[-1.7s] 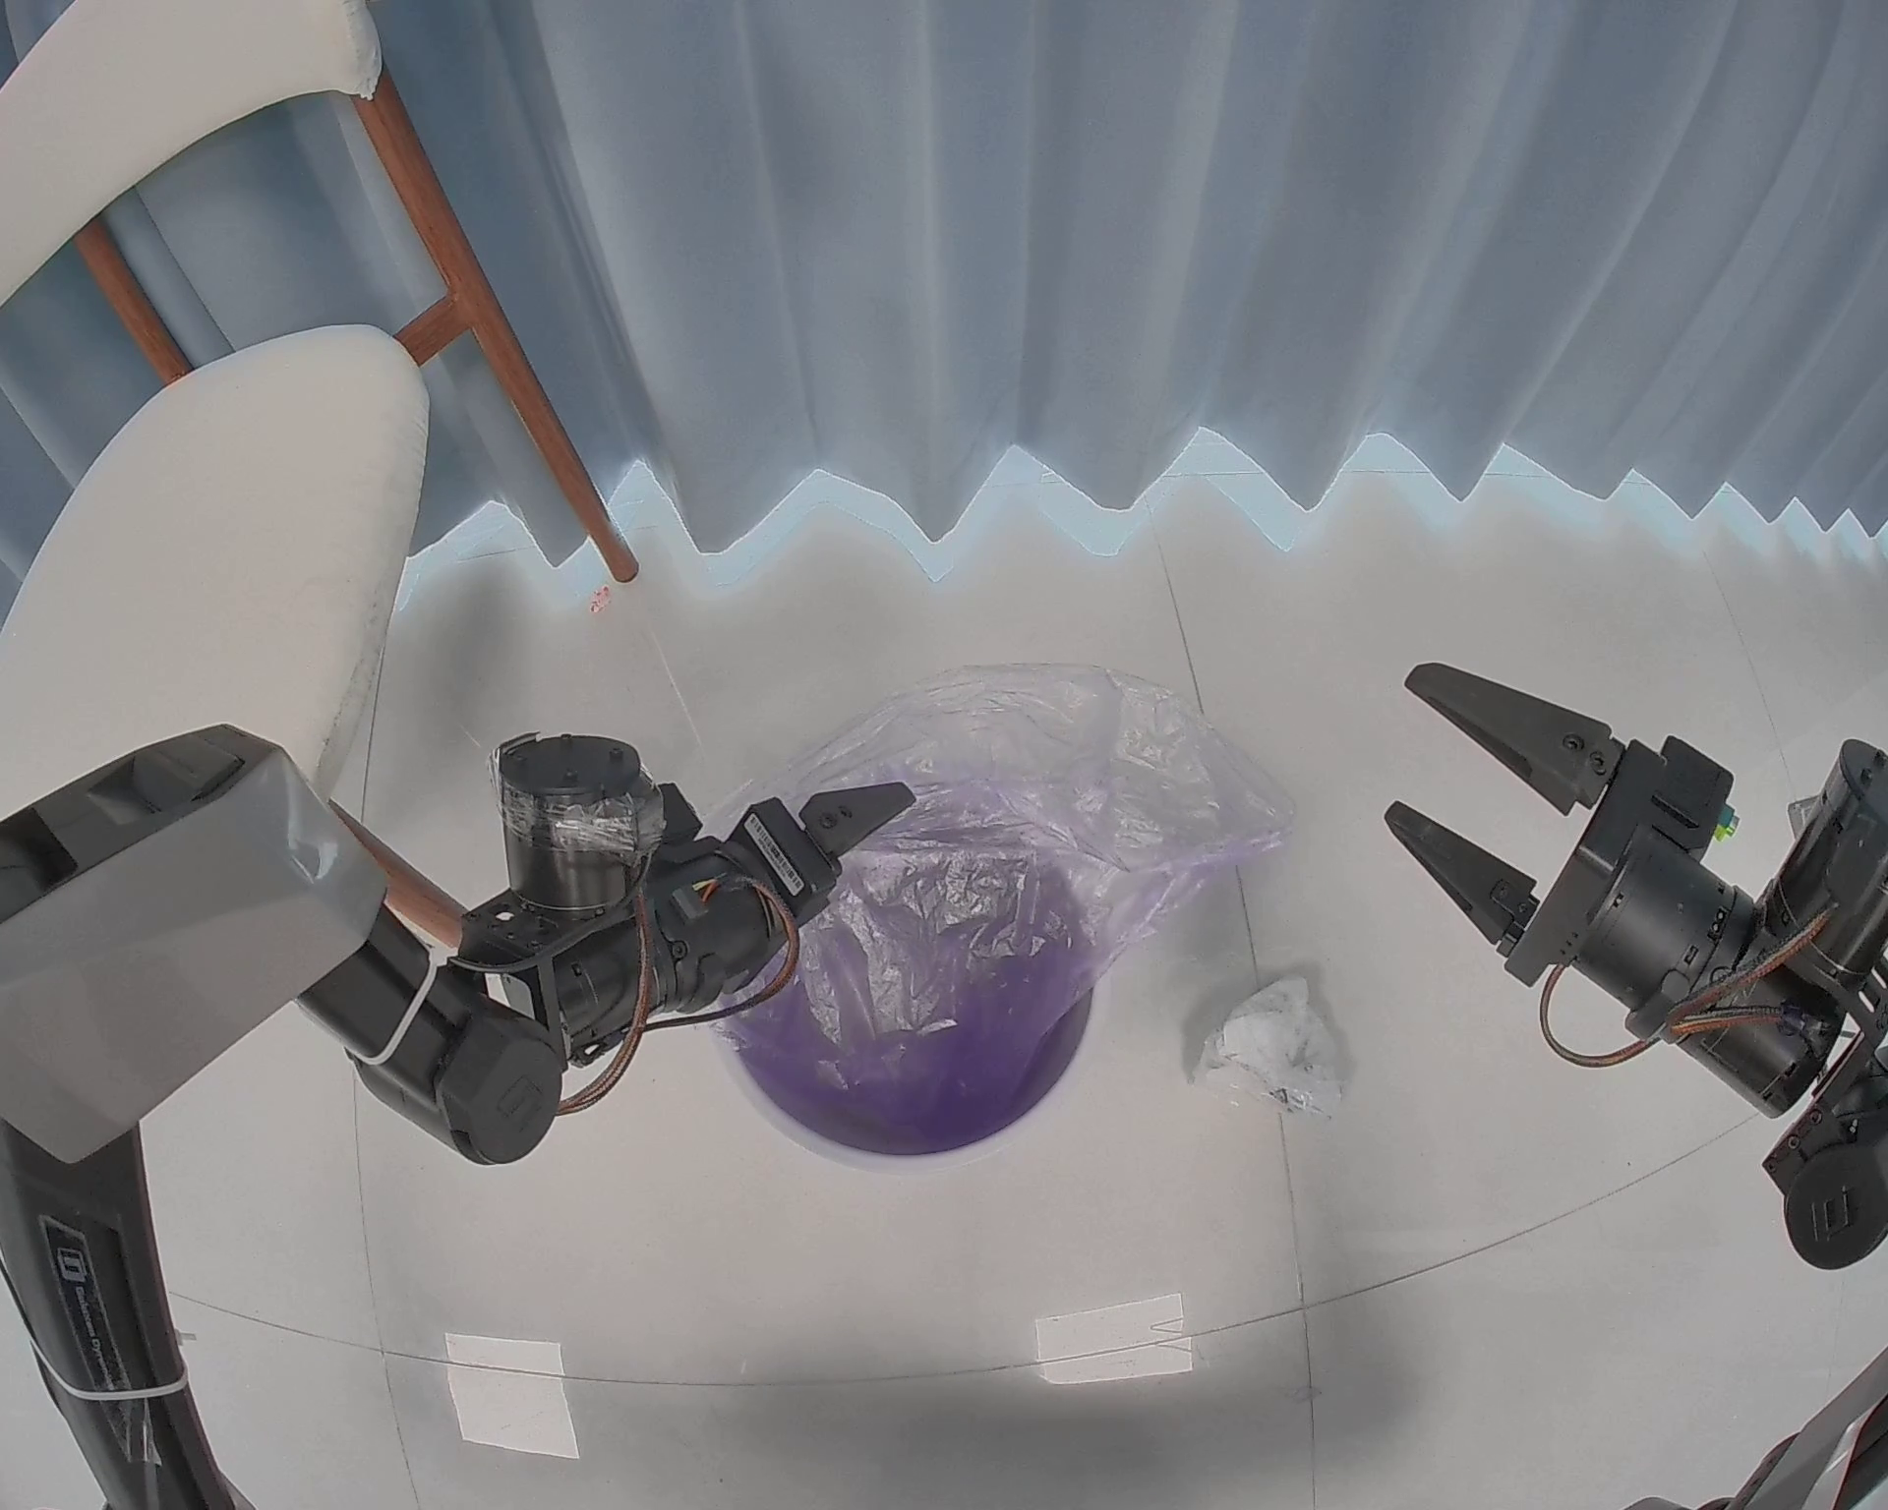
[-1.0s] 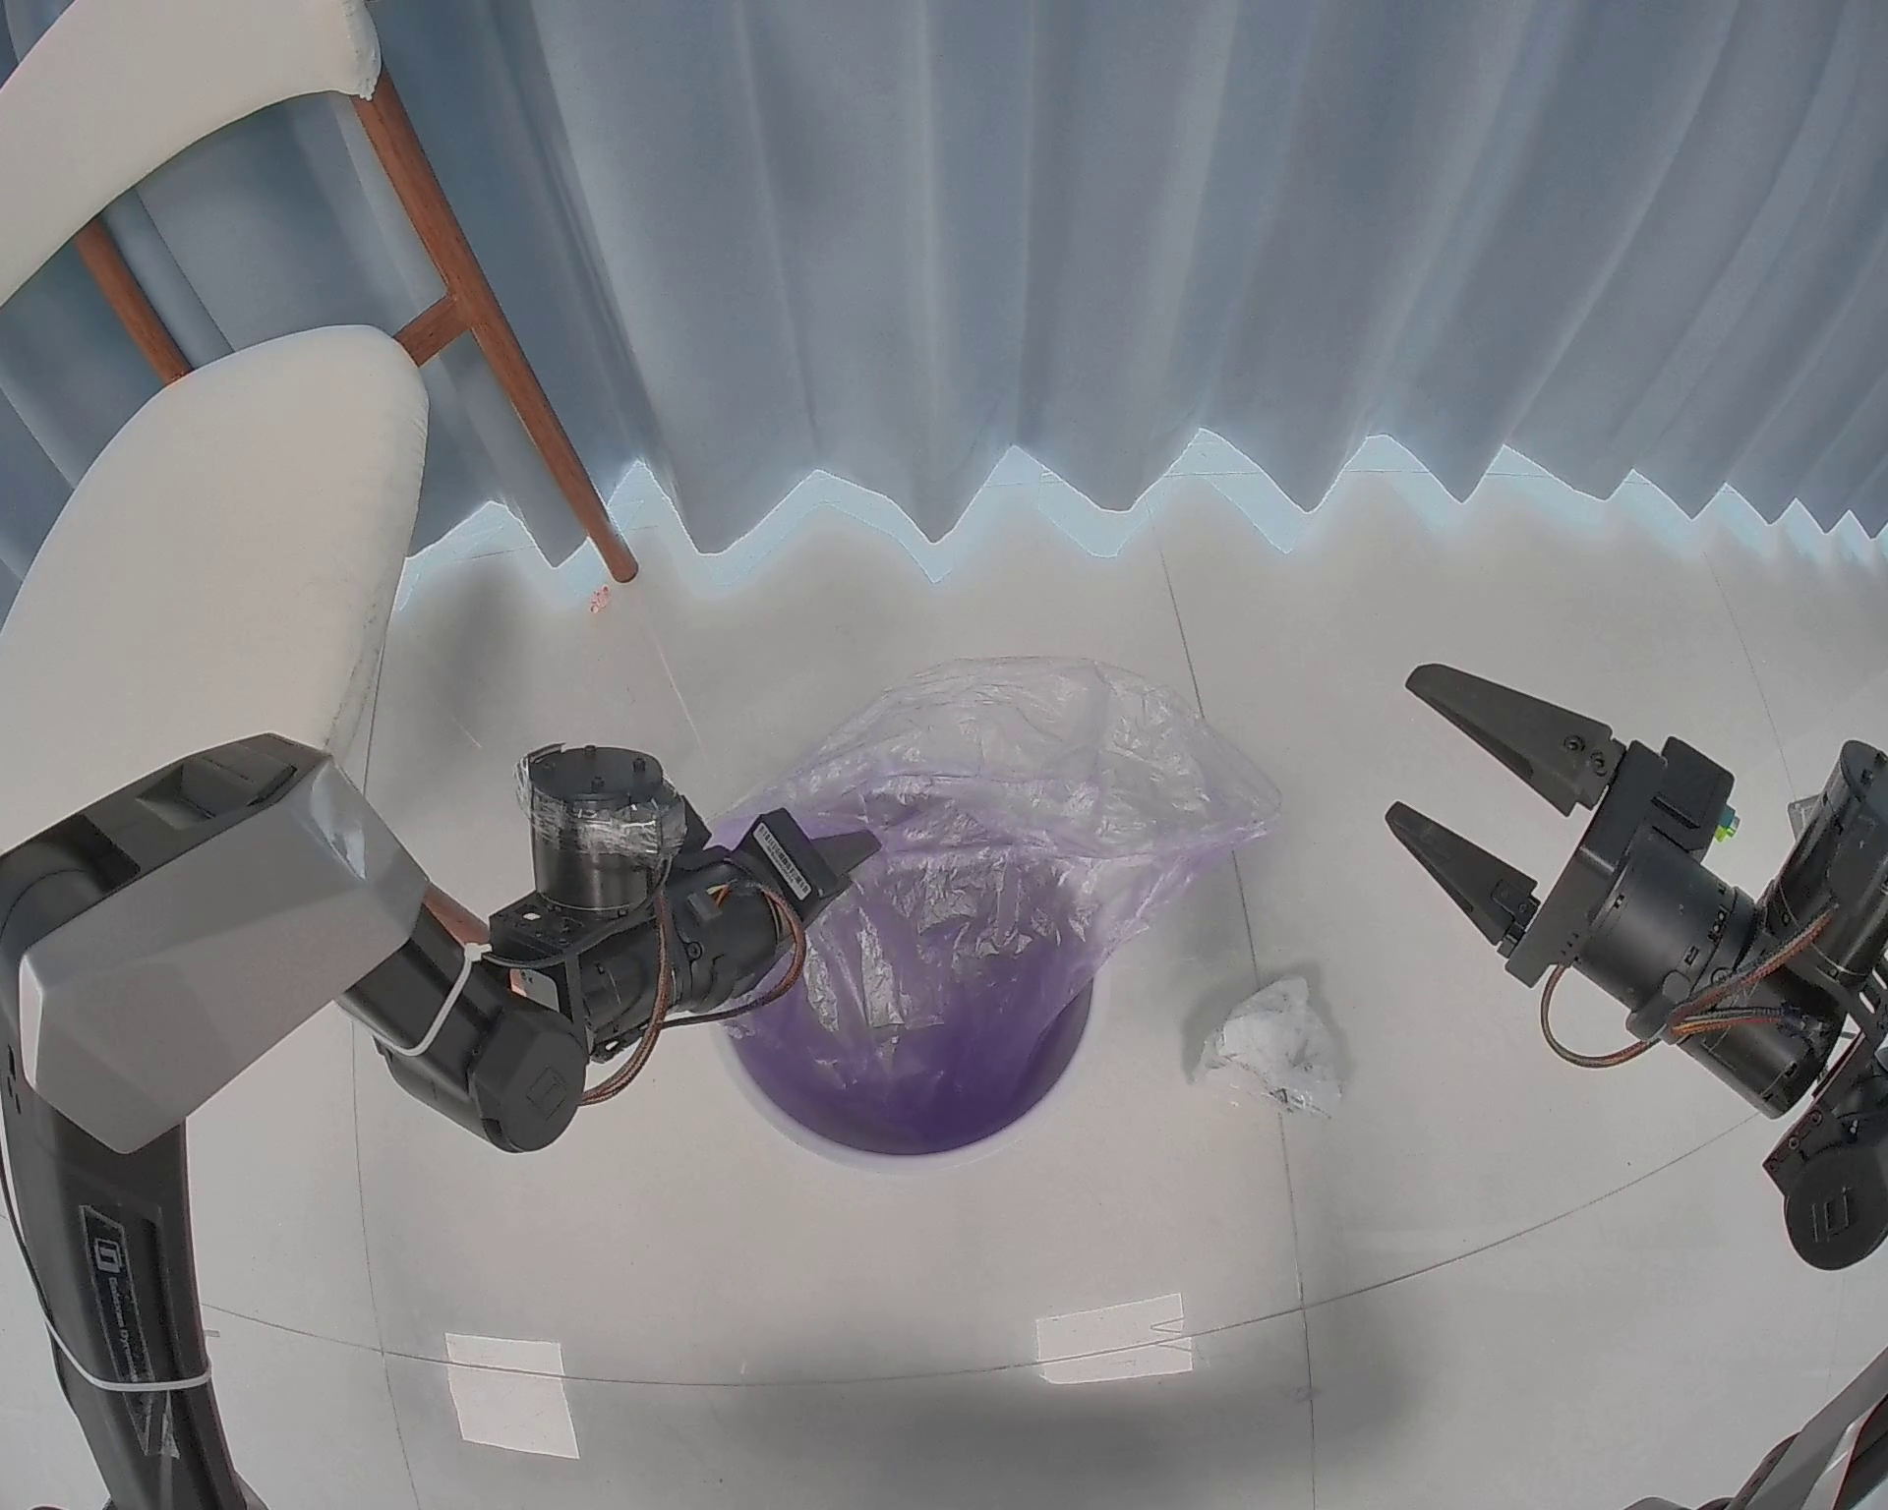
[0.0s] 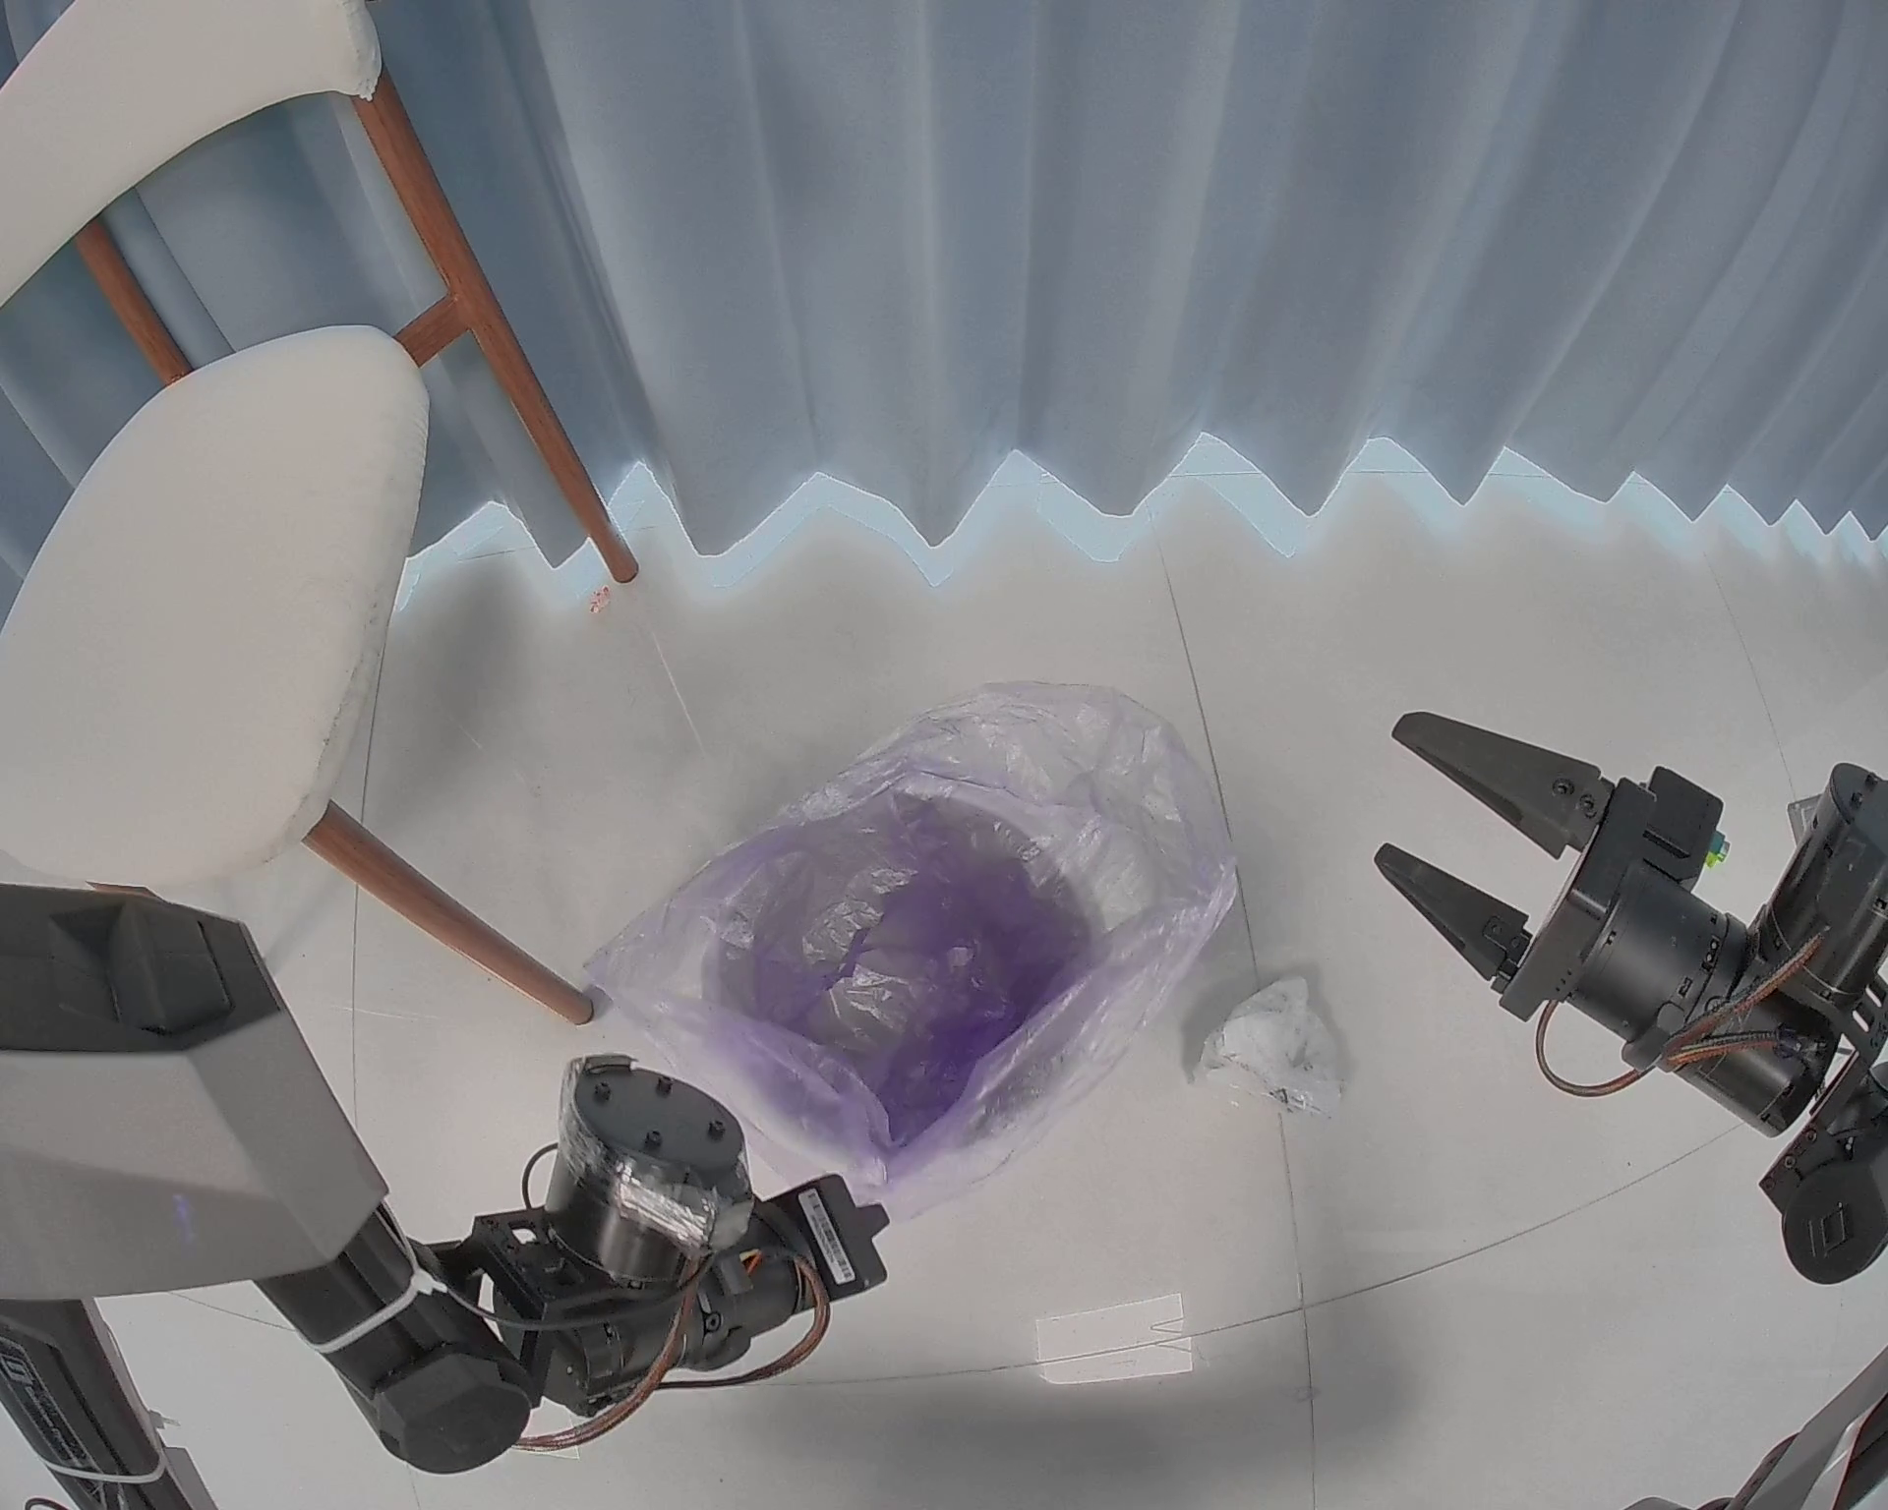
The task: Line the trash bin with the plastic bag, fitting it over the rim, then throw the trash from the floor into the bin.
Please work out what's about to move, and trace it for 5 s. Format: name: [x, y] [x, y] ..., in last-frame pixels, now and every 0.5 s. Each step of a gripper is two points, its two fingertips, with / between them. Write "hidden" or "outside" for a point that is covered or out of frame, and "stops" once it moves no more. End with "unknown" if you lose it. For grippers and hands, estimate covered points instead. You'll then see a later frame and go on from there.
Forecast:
purple plastic bag: [923, 938] [917, 978] [919, 988] [925, 983] [926, 982] [932, 982] [929, 1003] [929, 1044] stops
robot's left gripper: [873, 1215]/[879, 1212] [851, 1324]/[863, 1322] [755, 1279]/[895, 1256] [581, 1154]/[731, 1168] [557, 1059]/[690, 1050] [651, 1115]/[786, 1107] [704, 1175]/[711, 1175] [707, 1194]/[714, 1194] [695, 1189]/[701, 1188] [638, 1195]/[749, 1193] [567, 1159]/[696, 1152]
robot's right gripper: [1406, 743]/[1387, 869] [1411, 740]/[1393, 866] [1391, 791]/[1394, 890] [1314, 976]/[1370, 1021] [1191, 1001]/[1287, 1046] [1121, 986]/[1222, 1030] [1175, 1057]/[1181, 1059] [1166, 1135]/[1172, 1137] [1157, 1122]/[1163, 1123] [1134, 1091]/[1206, 1115] [1152, 1128]/[1244, 1153]

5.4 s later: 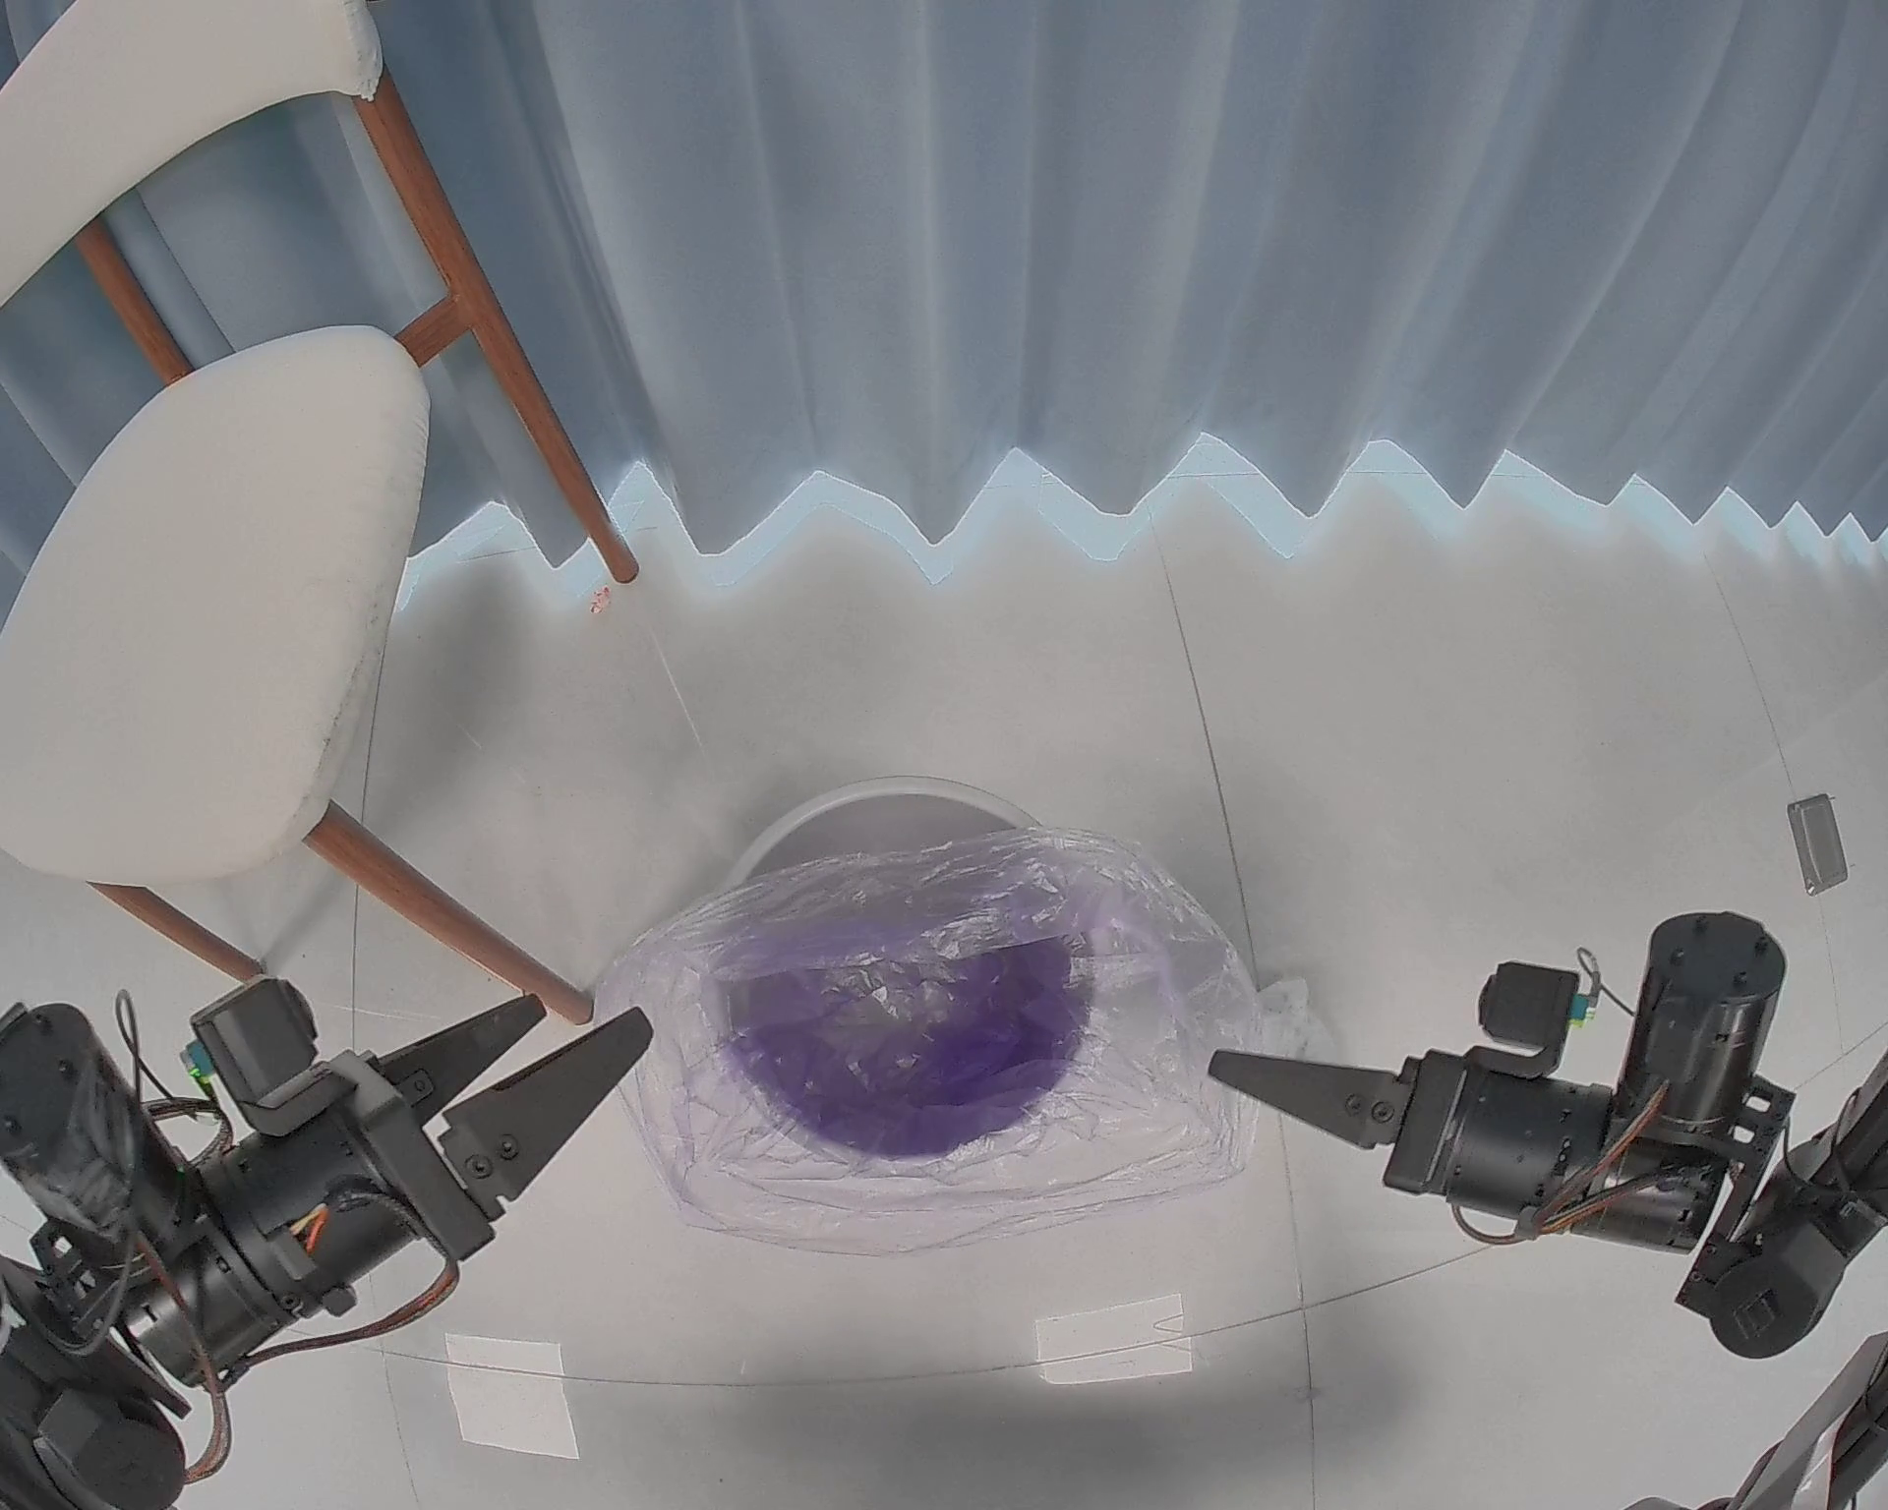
purple plastic bag: [929, 1041] [929, 1041] [929, 1076] [930, 1144] [932, 1165] [931, 1161] [927, 1144] [917, 1109] [914, 1109] [912, 1109] [912, 1081]
robot's left gripper: [535, 1008]/[635, 1030] [565, 1057]/[635, 1104] [642, 907]/[743, 952] [686, 958]/[794, 995] [736, 964]/[832, 1013] [773, 985]/[837, 1015] [778, 965]/[782, 967] [777, 883]/[781, 883] [757, 909]/[835, 923] [809, 974]/[834, 981] [793, 901]/[797, 901]
robot's right gripper: [1222, 1075]/[1290, 1092] [1319, 941]/[1384, 940] [1301, 934]/[1365, 908] [1267, 976]/[1334, 938] [1205, 1062]/[1269, 1017] [1166, 1108]/[1212, 1073] [1176, 1025]/[1179, 1023] [1161, 924]/[1164, 924] [1154, 930]/[1157, 929] [1153, 933]/[1157, 932] [1154, 888]/[1157, 888]

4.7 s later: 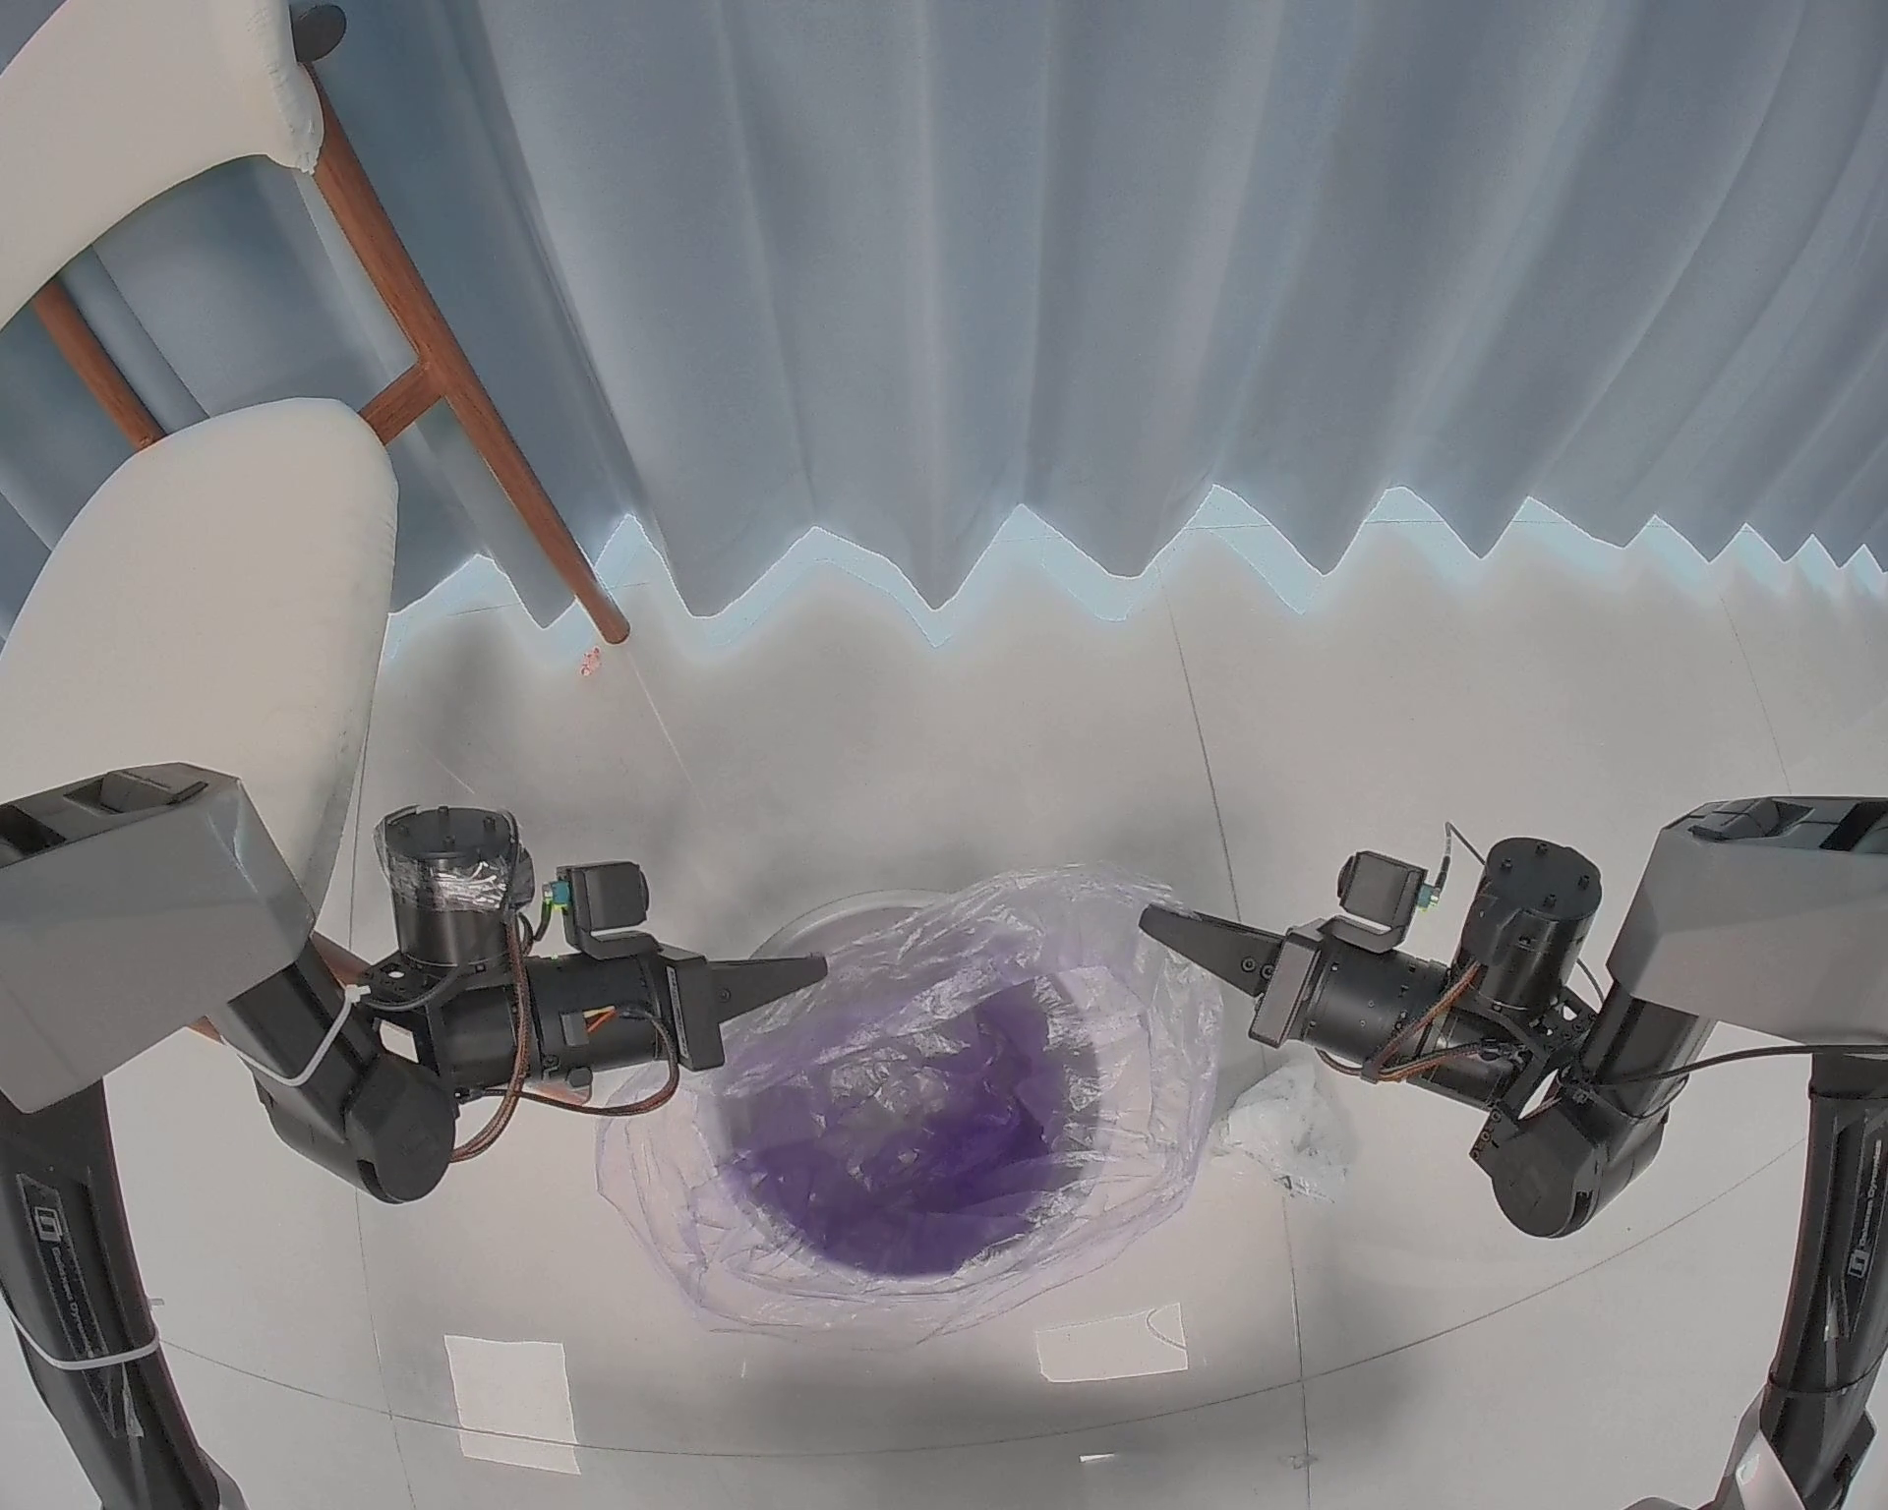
purple plastic bag: [912, 1109] [912, 1062] [894, 1073] [900, 1088] [896, 1091] [891, 1089] [892, 1084] [894, 1091] stops
robot's left gripper: [813, 966]/[817, 967] [776, 857]/[781, 857] [732, 835]/[737, 835] [738, 860]/[742, 860] [698, 885]/[789, 888] [689, 943]/[756, 952] [722, 905]/[727, 905] [744, 931]/[749, 930] [748, 926]/[752, 924] [734, 944]/[737, 940] [719, 950]/[722, 946]
robot's right gripper: [1153, 927]/[1156, 926] [1161, 825]/[1164, 826] [1143, 851]/[1147, 854] [1137, 894]/[1140, 897] [1119, 906]/[1123, 908] [1103, 901]/[1106, 903] [1116, 865]/[1120, 868] [1123, 857]/[1127, 860] [1125, 895]/[1128, 899] [1131, 925]/[1133, 929] [1153, 929]/[1155, 933]

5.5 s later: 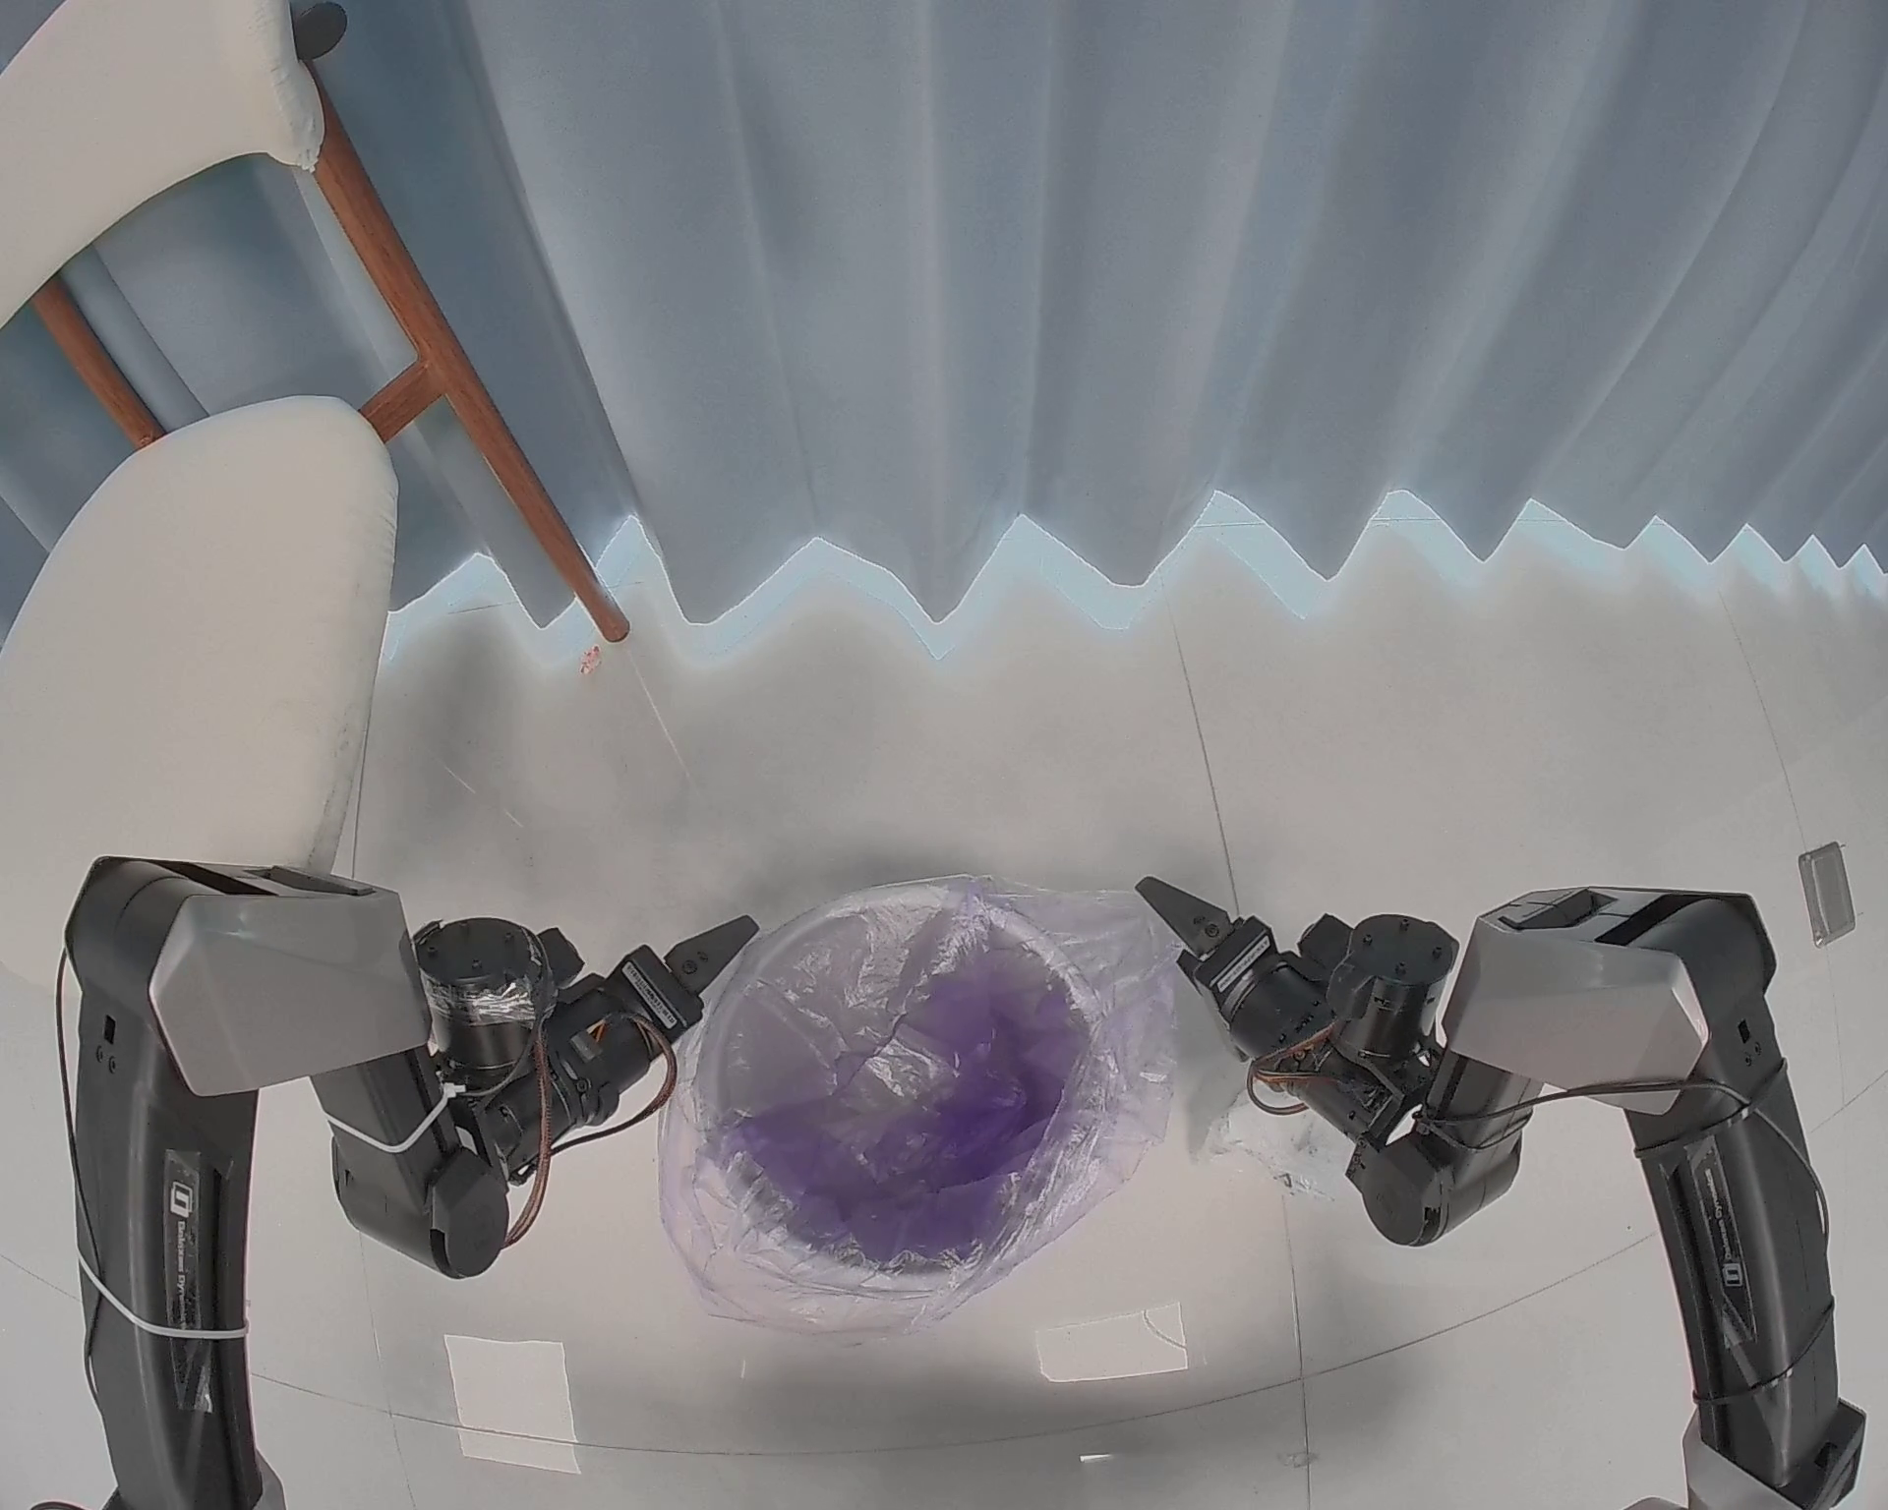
purple plastic bag: [909, 1097] [909, 1097] [909, 1097] [906, 1090] [815, 1021] [745, 969] [742, 949] [740, 902] [738, 856] [791, 852] [814, 870]
robot's left gripper: [685, 992]/[749, 929] [598, 872]/[680, 812] [592, 889]/[699, 899] [474, 764]/[569, 773] [482, 891]/[582, 886] [397, 932]/[475, 888] [406, 960]/[447, 933] [437, 1017]/[479, 986] [438, 1009]/[479, 981] [421, 967]/[464, 946] [456, 995]/[500, 975]
robot's right gripper: [1145, 893]/[1181, 964] [1169, 876]/[1210, 961] [1229, 852]/[1290, 913] [1221, 925]/[1307, 938] [1232, 917]/[1316, 933] [1245, 909]/[1329, 927] [1256, 901]/[1339, 921] [1250, 913]/[1334, 933] [1254, 906]/[1337, 926] stops

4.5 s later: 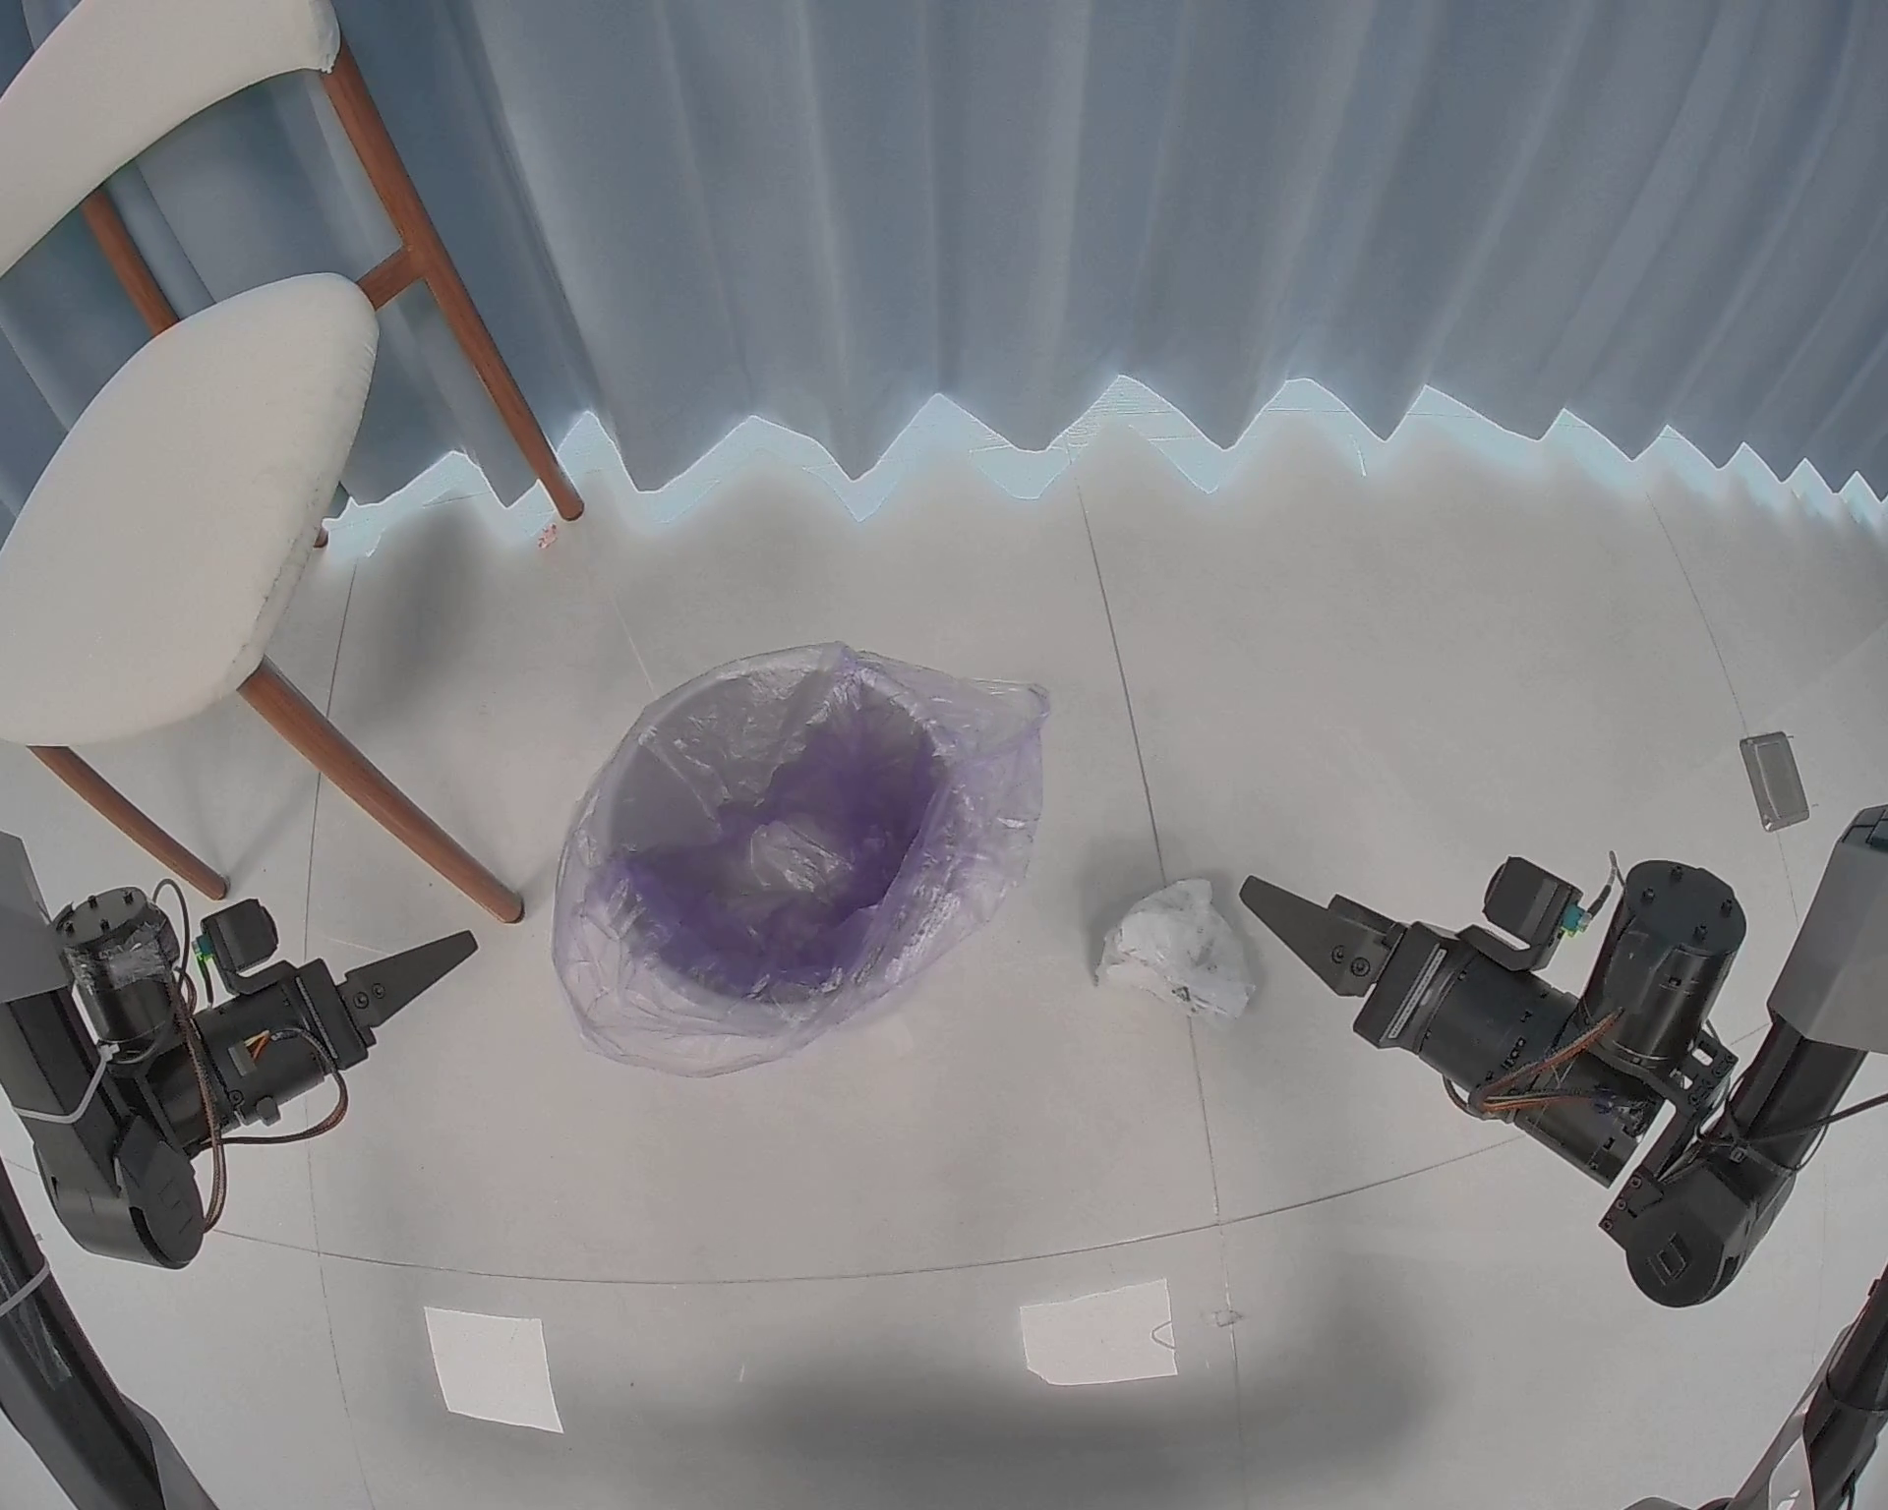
purple plastic bag: [791, 852] [814, 870] stops
robot's left gripper: [421, 967]/[464, 946] [456, 995]/[500, 975] [496, 1007]/[539, 983] [588, 949]/[614, 898] [583, 936]/[586, 931] [584, 945]/[585, 942] [609, 970]/[611, 967] [595, 1013]/[637, 974] [458, 858]/[498, 812] [317, 714]/[330, 694] [305, 711]/[310, 701]
robot's right gripper: [1255, 898]/[1338, 918] [1256, 896]/[1340, 916] [1263, 877]/[1346, 898] [1307, 806]/[1382, 836] [1316, 791]/[1390, 823] [1317, 790]/[1390, 822] [1315, 802]/[1390, 835] [1314, 812]/[1390, 845] [1220, 876]/[1280, 930] [996, 1006]/[1080, 1044] [1002, 943]/[1083, 979]

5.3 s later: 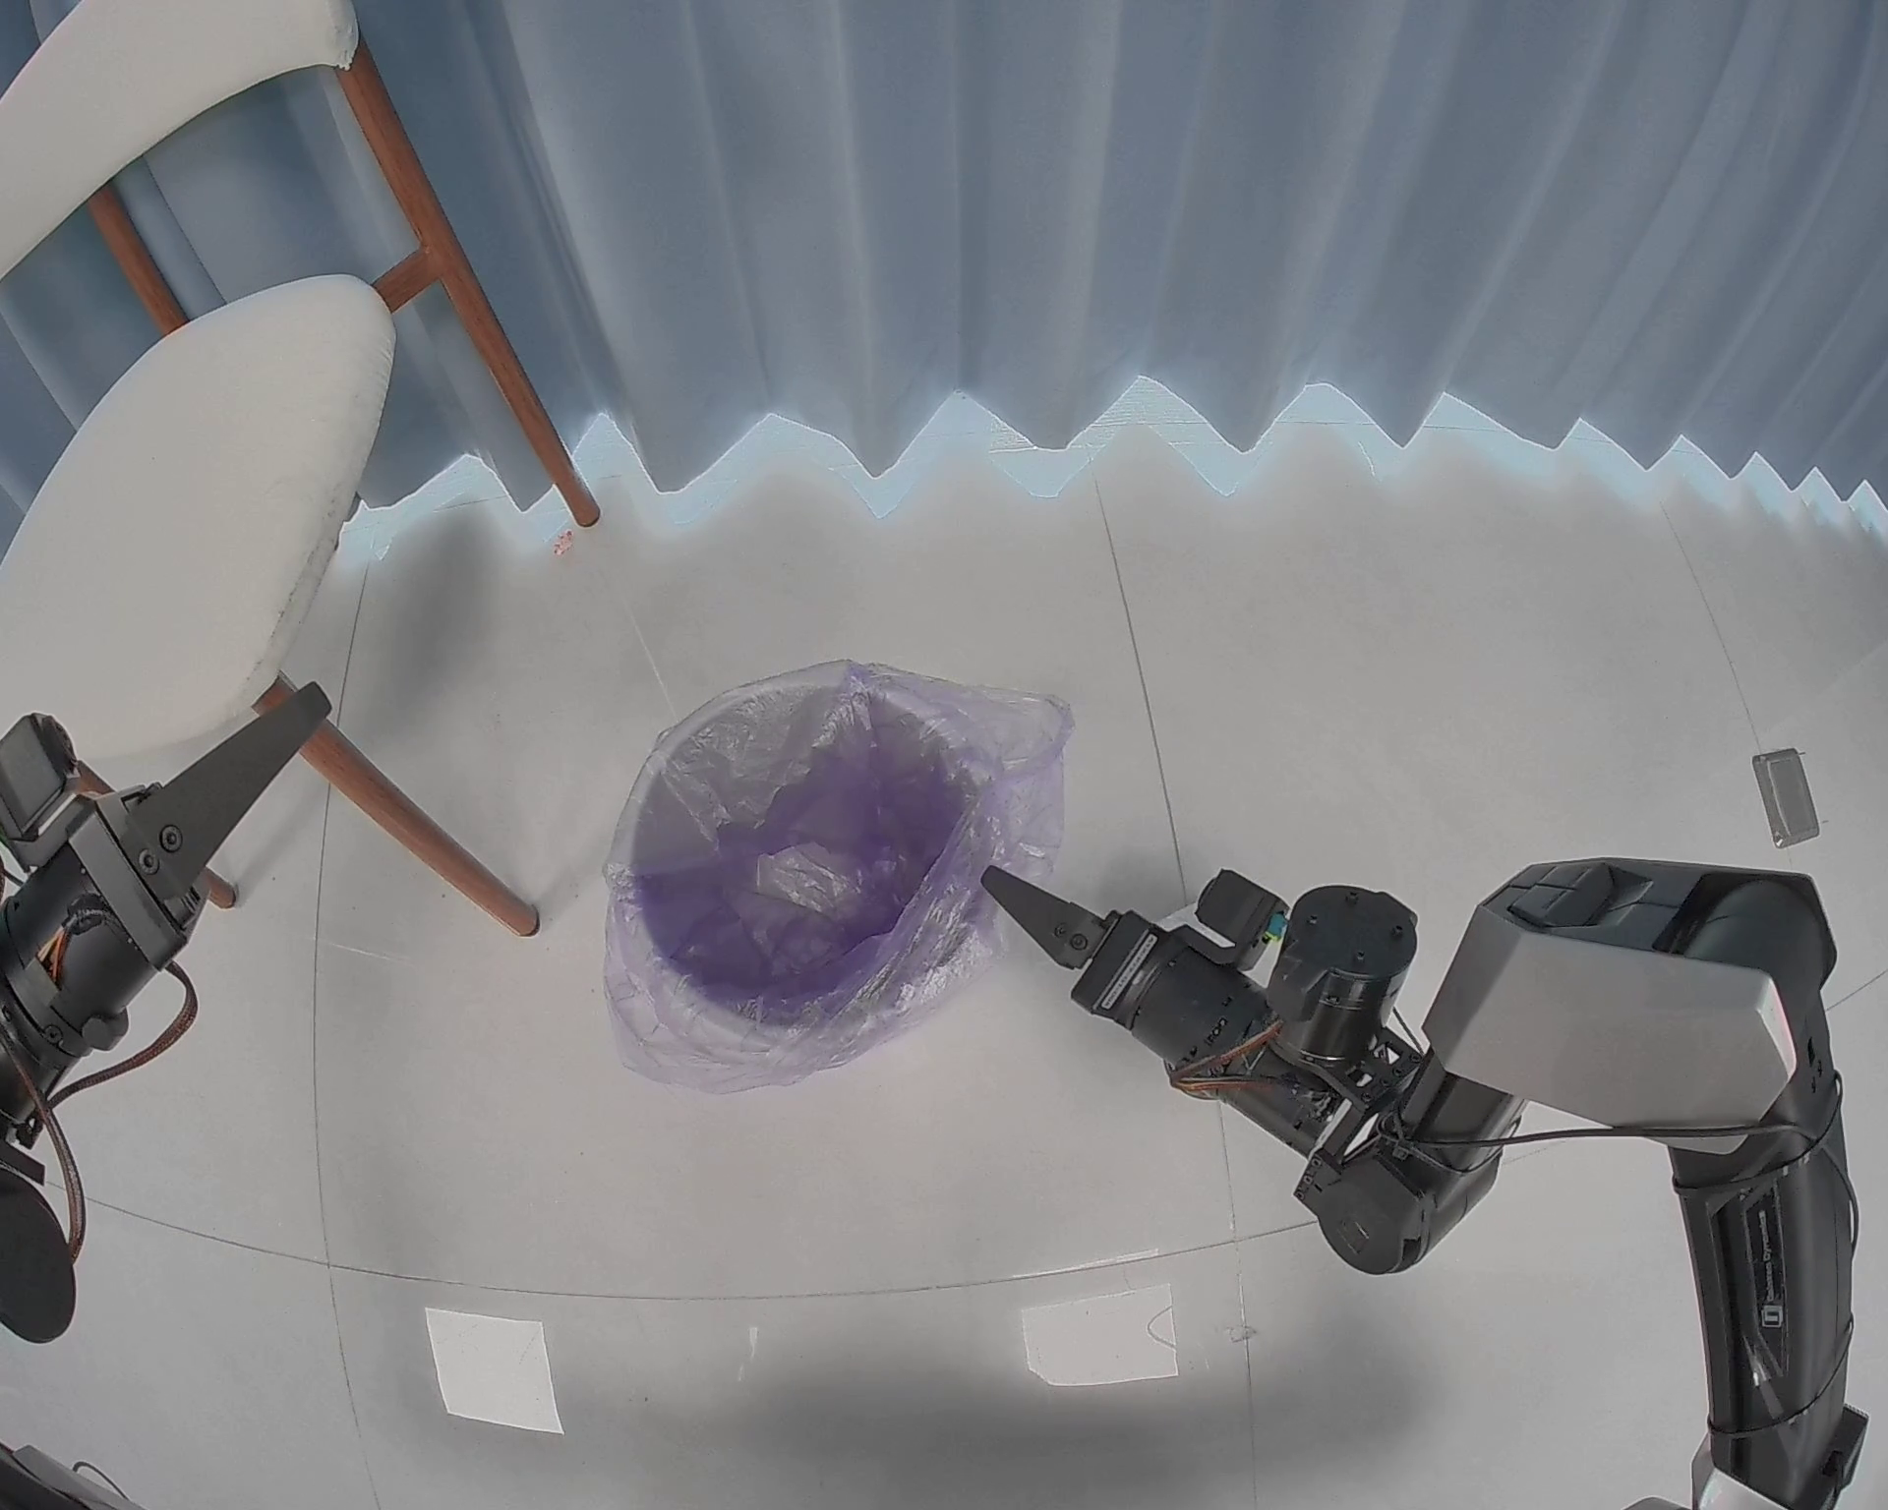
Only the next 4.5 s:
robot's left gripper: [306, 712]/[310, 703] [302, 706]/[303, 700] [319, 727]/[316, 727] [320, 729]/[317, 730] [320, 732]/[318, 733] [325, 742]/[322, 745] [331, 743]/[327, 748] [341, 755]/[336, 759] [347, 767]/[341, 772] [367, 801]/[362, 812]
robot's right gripper: [996, 883]/[1073, 921] [983, 862]/[1058, 900] [1004, 879]/[1024, 889] [1034, 936]/[1038, 938] [1053, 1018]/[1058, 1019] [1050, 1007]/[1054, 1008] [1012, 997]/[1092, 1014] [1065, 1030]/[1154, 1058] [1097, 1066]/[1187, 1086] [1001, 1062]/[1094, 1083]

